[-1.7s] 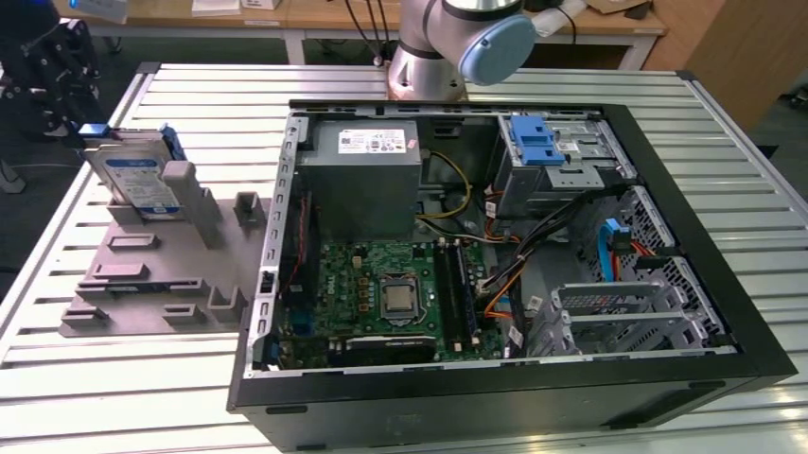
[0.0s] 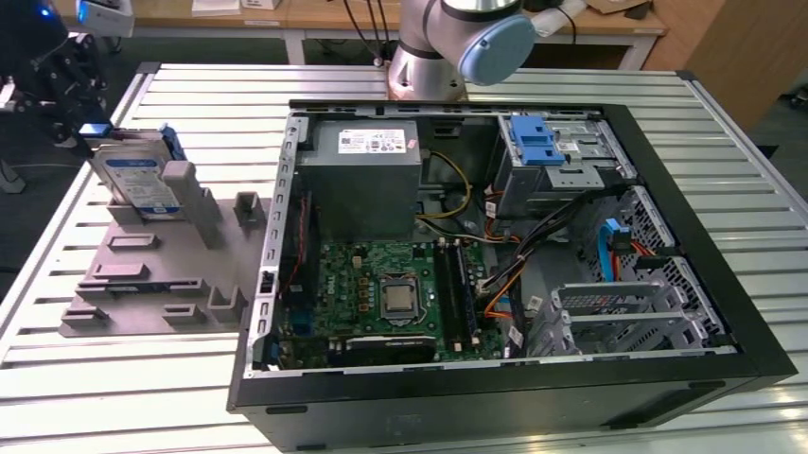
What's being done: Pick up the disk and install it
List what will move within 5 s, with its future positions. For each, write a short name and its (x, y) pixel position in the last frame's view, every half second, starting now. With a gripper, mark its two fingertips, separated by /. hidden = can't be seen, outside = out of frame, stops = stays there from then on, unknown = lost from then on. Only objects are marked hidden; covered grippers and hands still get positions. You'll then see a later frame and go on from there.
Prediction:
black robot gripper: (87, 160)/(105, 127) (90, 162)/(107, 129) (92, 164)/(110, 132) (95, 167)/(112, 134) (97, 169)/(113, 137) (98, 168)/(113, 139) (99, 167)/(112, 141) (100, 166)/(111, 143) stops

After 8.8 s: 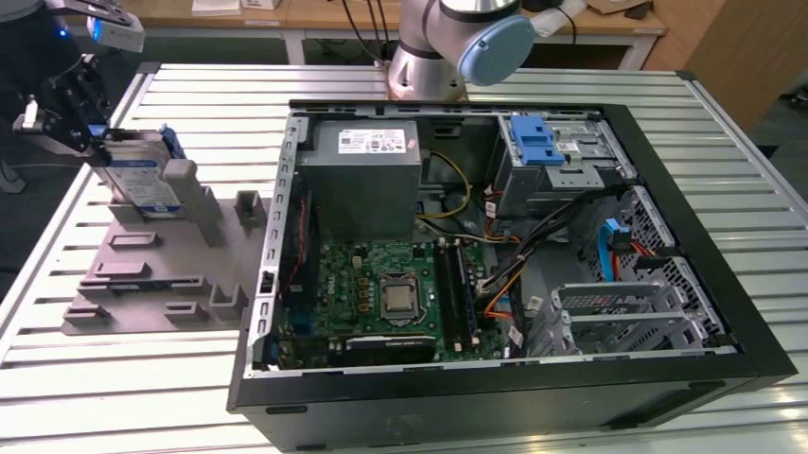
hard disk in blue caddy: (140, 173) (138, 168) (136, 163) (134, 159) (133, 155) (132, 154) (132, 153) (131, 152) stops
black robot gripper: (102, 164)/(109, 149) (99, 159)/(105, 144) (95, 153)/(101, 138) (91, 148)/(98, 133) (88, 144)/(95, 128) (87, 143)/(94, 128) (86, 142)/(93, 127) (85, 140)/(92, 125) (84, 138)/(90, 123) stops

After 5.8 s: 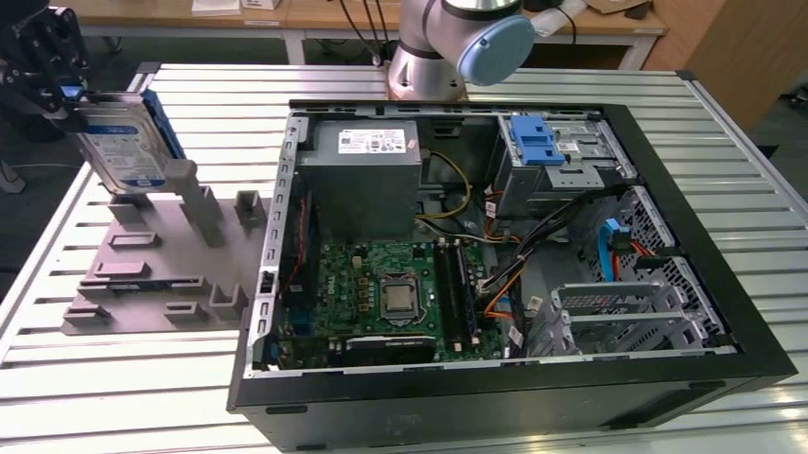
hard disk in blue caddy: (126, 143) (125, 140) (125, 138) (123, 135) (122, 132) (121, 130) (119, 127) (118, 125) (117, 122) stops
black robot gripper: (78, 130)/(85, 115) (76, 127)/(82, 112) (74, 124)/(80, 109) (72, 121)/(78, 106) (70, 119)/(76, 103) (68, 116)/(74, 101) (66, 113)/(72, 98) (65, 111)/(71, 96) (63, 108)/(69, 93) (61, 106)/(67, 91) (58, 104)/(65, 88)

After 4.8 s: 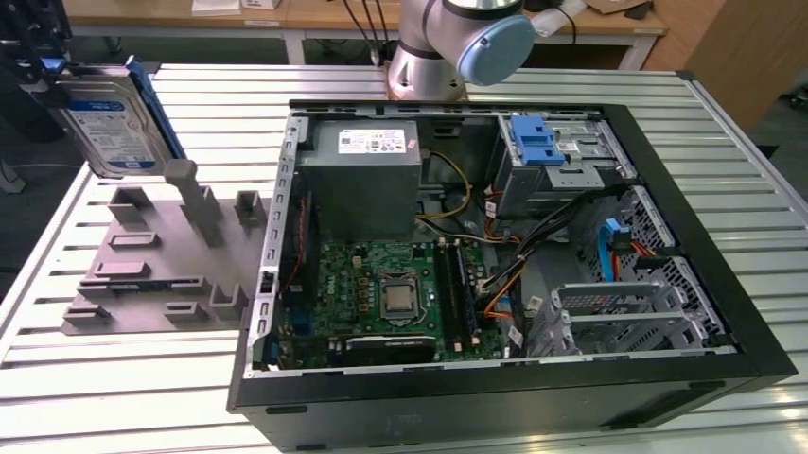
hard disk in blue caddy: (115, 119) (114, 116) (112, 114) (111, 111) (110, 108) (107, 105) (105, 100) (104, 96) (101, 91) (99, 86) (96, 82)
black robot gripper: (59, 105)/(66, 90) (57, 102)/(64, 87) (55, 99)/(62, 84) (53, 96)/(60, 81) (50, 93)/(57, 78) (47, 89)/(54, 73) (44, 84)/(50, 69) (40, 79)/(47, 64) (36, 74)/(43, 59) (33, 69)/(39, 54) (29, 64)/(35, 49)

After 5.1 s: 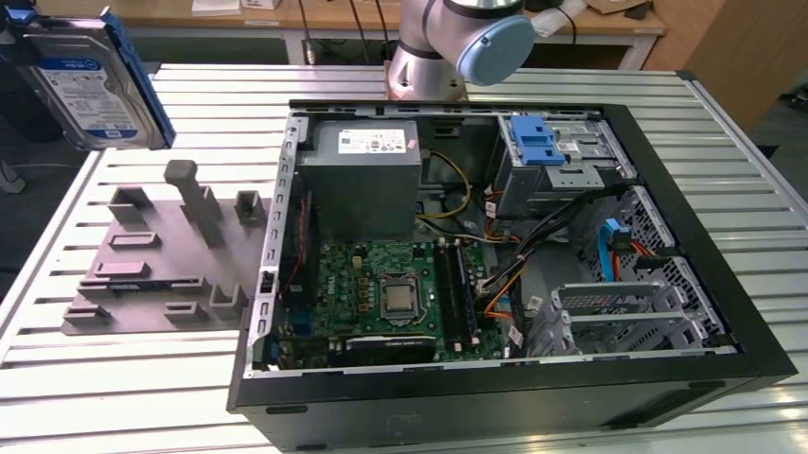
hard disk in blue caddy: (96, 81) (93, 76) (91, 70) (88, 66) (86, 61) (83, 56) (81, 52) (79, 48) (76, 44) (74, 40) (71, 35)
black robot gripper: (28, 63)/(34, 48) (24, 57)/(30, 42) (20, 50)/(27, 35) (16, 45)/(23, 30) (13, 40)/(19, 25) (9, 35)/(15, 19) (5, 29)/(11, 14) (2, 25)/(8, 10) outside outside outside

